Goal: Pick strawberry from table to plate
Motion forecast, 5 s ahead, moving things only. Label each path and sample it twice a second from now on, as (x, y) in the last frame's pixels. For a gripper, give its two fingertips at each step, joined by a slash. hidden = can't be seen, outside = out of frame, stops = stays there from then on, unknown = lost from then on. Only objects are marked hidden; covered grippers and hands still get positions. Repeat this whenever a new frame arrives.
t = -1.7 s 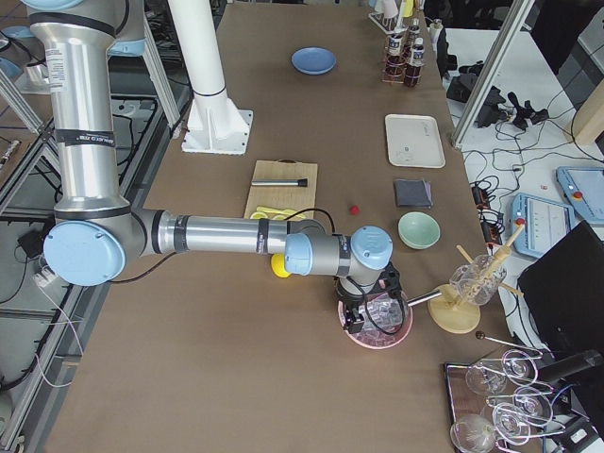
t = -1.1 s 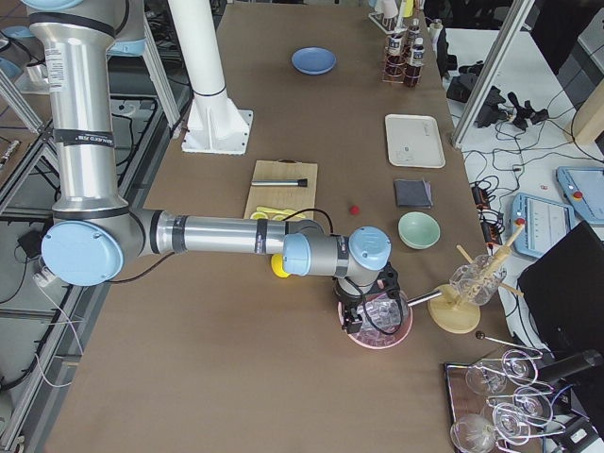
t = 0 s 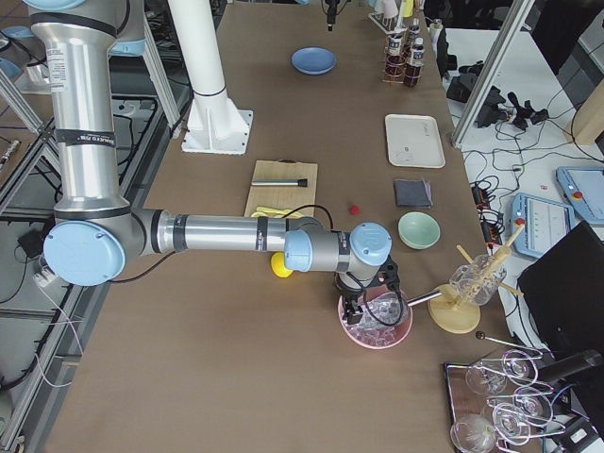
blue plate: (313, 60) (313, 60) (313, 60) (313, 60) (317, 71) (323, 85) (329, 100) (326, 118) (321, 133) stops
robot's left gripper: (331, 25)/(328, 31) (325, 37)/(322, 43) (321, 43)/(318, 49) (319, 48)/(317, 52) (318, 52)/(317, 53) (325, 54)/(325, 54) (331, 77)/(331, 78) (320, 110)/(320, 110) (319, 120)/(319, 120) (319, 122)/(319, 122) (320, 115)/(321, 119)
robot's right gripper: (337, 286)/(346, 317) (337, 283)/(347, 314) (336, 278)/(345, 309) (336, 278)/(346, 308) (337, 274)/(348, 304) (340, 268)/(350, 298) (341, 265)/(352, 295) (351, 247)/(361, 276) (363, 210)/(371, 235) (363, 188)/(370, 210) (363, 191)/(368, 209)

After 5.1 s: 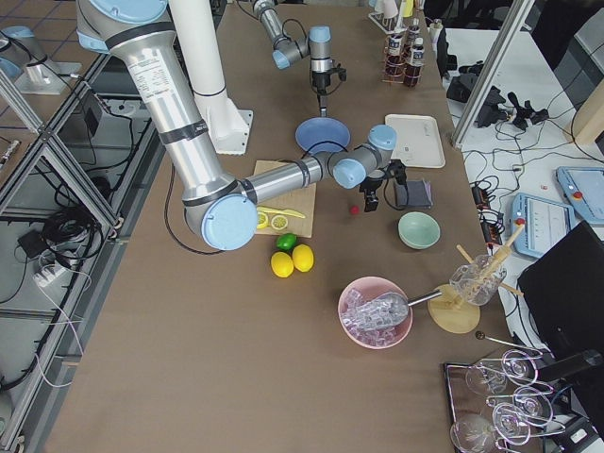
small red strawberry: (354, 210) (355, 202) (355, 195) (356, 188) (342, 167) (328, 146) (320, 135) hidden hidden (320, 135) (320, 135)
robot's left gripper: (321, 111)/(322, 117) (325, 103)/(327, 108) (326, 101)/(329, 105) (332, 94)/(335, 98) (342, 81)/(344, 87) (344, 78)/(346, 83) (343, 77)/(345, 83) (348, 70)/(349, 76) (354, 38)/(352, 46) (351, 7)/(347, 14) outside/(342, 3)
robot's right gripper: (361, 193)/(367, 211) (356, 201)/(360, 217) (353, 205)/(356, 216) (353, 185)/(354, 191) (332, 143)/(333, 149) (319, 132)/(319, 138) (320, 132)/(320, 140) (331, 131)/(331, 147) (358, 159)/(361, 179) (367, 219)/(377, 242) (357, 275)/(369, 305)

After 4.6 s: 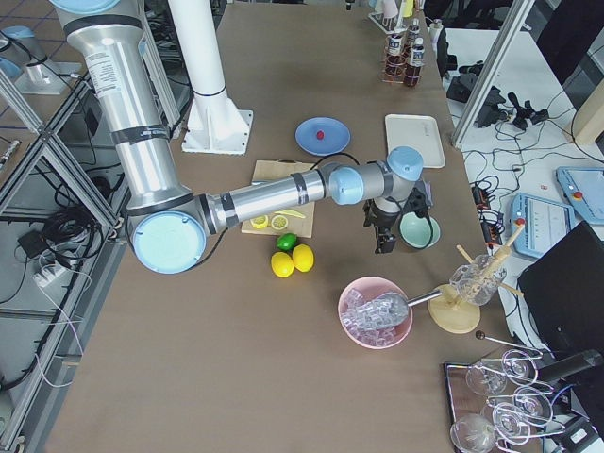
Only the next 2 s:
robot's left gripper: (350, 4)/(347, 11) outside/(341, 2) stops
robot's right gripper: (367, 227)/(378, 252) (356, 279)/(369, 308) (353, 285)/(364, 316) stops

